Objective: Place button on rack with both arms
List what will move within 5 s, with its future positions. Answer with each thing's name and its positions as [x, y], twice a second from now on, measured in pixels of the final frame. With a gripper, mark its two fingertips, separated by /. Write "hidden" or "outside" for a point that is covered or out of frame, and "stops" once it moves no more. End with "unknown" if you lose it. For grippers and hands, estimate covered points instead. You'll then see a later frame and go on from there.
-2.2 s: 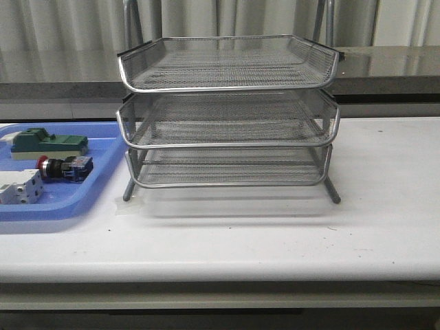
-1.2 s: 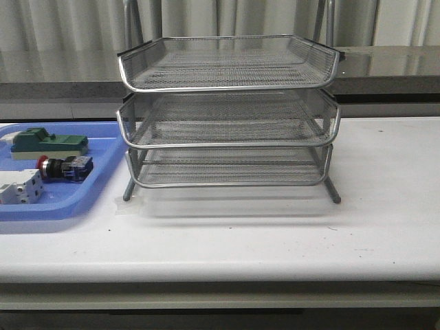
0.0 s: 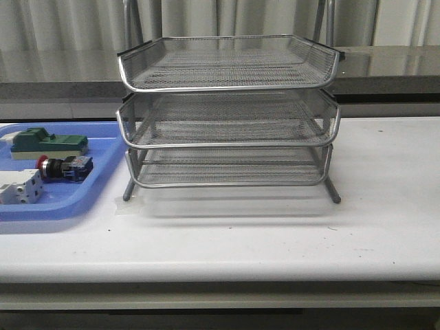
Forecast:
silver wire mesh tray: [228, 118] [228, 118] [228, 118] [228, 118] [228, 124] [229, 140] [230, 151] stops
robot's right gripper: outside [386, 101]/[414, 129] [327, 129]/[348, 151] [299, 131]/[315, 148] [303, 143]/[310, 151] [327, 186]/[335, 196] [342, 193]/[352, 205] [351, 170]/[385, 201] outside outside outside

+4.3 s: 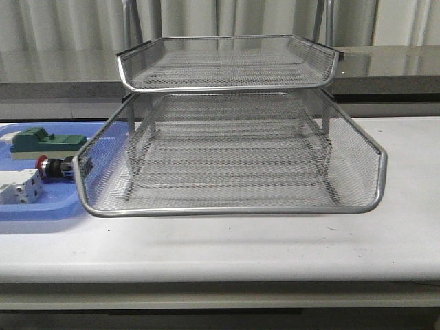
robot's left gripper: outside outside outside outside outside outside outside outside outside [16, 69]/[38, 89] [61, 124]/[63, 147]

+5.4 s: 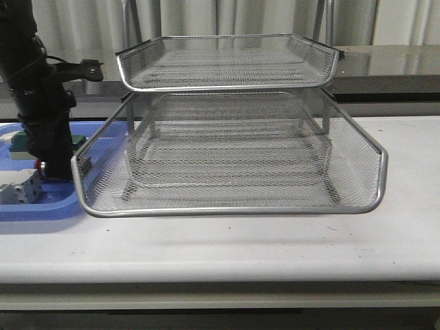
red-capped push button: [65, 168] [61, 149] [58, 130] [54, 111] [53, 69] [51, 28] [151, 70] [226, 113] [224, 128] [222, 142] [221, 148]
robot's left gripper: [69, 150]/[70, 173] [73, 162]/[75, 186] [78, 155]/[79, 166] [64, 107]/[66, 116] [28, 15]/[35, 24] [51, 14]/[57, 21] [199, 76]/[206, 86] [250, 111]/[263, 126] [244, 118]/[259, 138] [202, 23]/[220, 34] outside

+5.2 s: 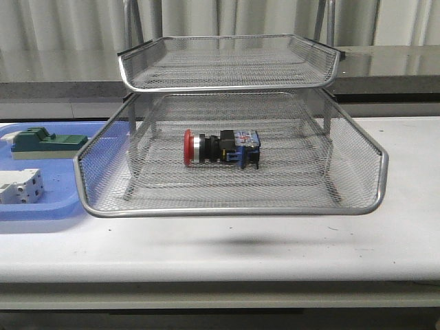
red-capped push button: [221, 148] [221, 148] [221, 148] [221, 148] [221, 148] [221, 148] [221, 148] [222, 145] [222, 130] [222, 119] [222, 112]
silver wire mesh tray: [230, 153] [230, 153] [230, 153] [230, 153] [230, 153] [230, 153] [230, 153] [230, 150] [230, 136] [229, 126] [228, 120]
robot's right gripper: outside outside outside outside outside outside [354, 218]/[354, 218] [282, 271]/[282, 271] [260, 221]/[260, 221] [268, 174]/[268, 174] [284, 179]/[284, 179]

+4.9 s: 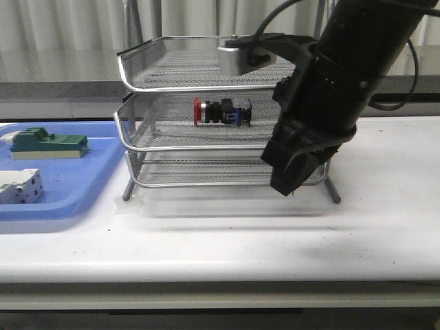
robot's right gripper: [279, 187]/[279, 187] [366, 88]/[366, 88] outside outside outside outside outside outside stops

